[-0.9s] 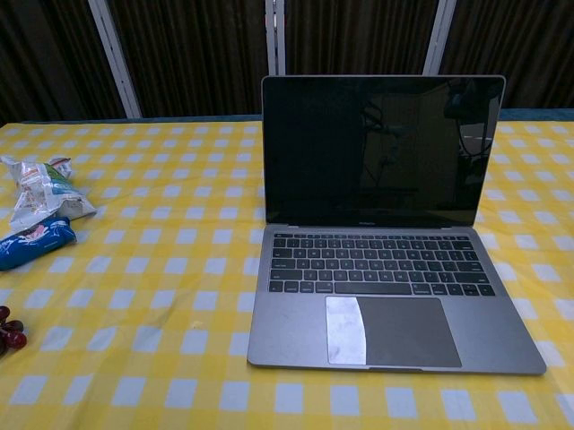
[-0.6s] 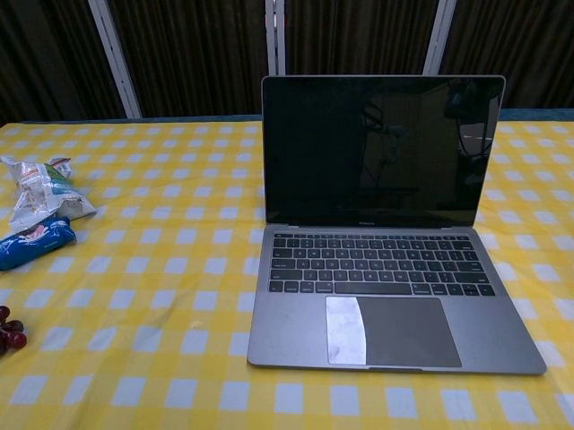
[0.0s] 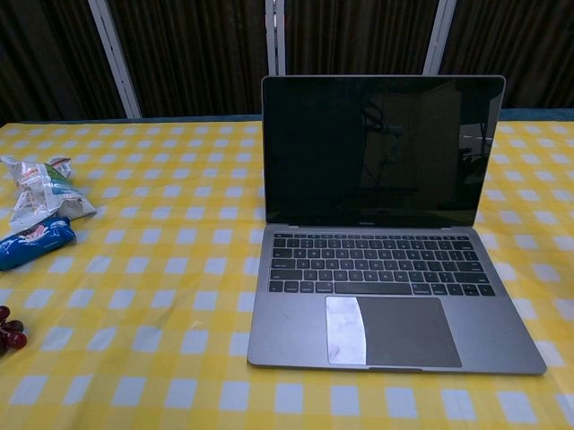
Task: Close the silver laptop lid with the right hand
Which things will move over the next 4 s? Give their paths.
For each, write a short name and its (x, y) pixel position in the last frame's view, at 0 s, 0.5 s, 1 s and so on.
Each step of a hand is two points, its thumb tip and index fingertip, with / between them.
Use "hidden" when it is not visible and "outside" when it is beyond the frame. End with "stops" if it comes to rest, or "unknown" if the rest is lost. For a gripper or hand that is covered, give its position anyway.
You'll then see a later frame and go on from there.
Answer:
silver laptop: (384, 226) (384, 226) (384, 226) (384, 226) (386, 235) (389, 273) (392, 297) (391, 302) (388, 303)
five-fingered robot hand: outside (480, 8)/(419, 16) (428, 64)/(385, 76) (428, 60)/(381, 74) (441, 76)/(380, 98) (467, 150)/(389, 179) (484, 240)/(412, 262) (493, 267)/(423, 284) (490, 283)/(422, 298)

